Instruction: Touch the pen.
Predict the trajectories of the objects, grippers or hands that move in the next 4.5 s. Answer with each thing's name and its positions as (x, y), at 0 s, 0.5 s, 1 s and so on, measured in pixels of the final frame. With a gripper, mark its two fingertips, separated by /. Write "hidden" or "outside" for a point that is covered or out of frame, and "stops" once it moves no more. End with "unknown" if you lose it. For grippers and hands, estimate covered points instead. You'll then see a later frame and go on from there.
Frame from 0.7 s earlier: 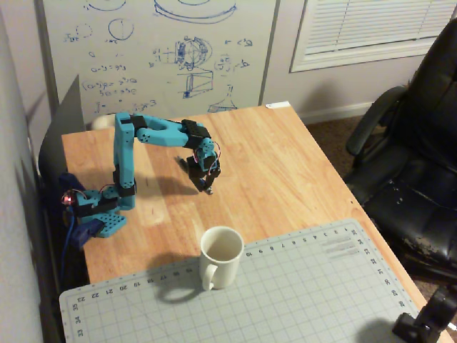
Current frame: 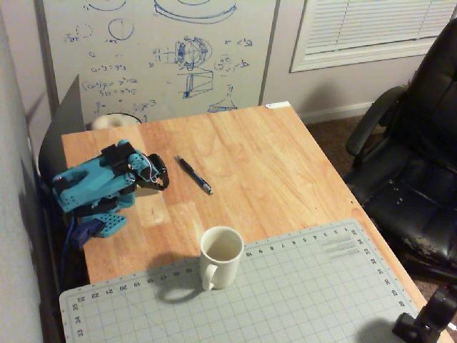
gripper: (161, 190)/(164, 189) (167, 178)/(170, 176) (173, 165)/(177, 164) (184, 164)/(188, 163) (190, 167)/(193, 166) (190, 169)/(193, 167) stops

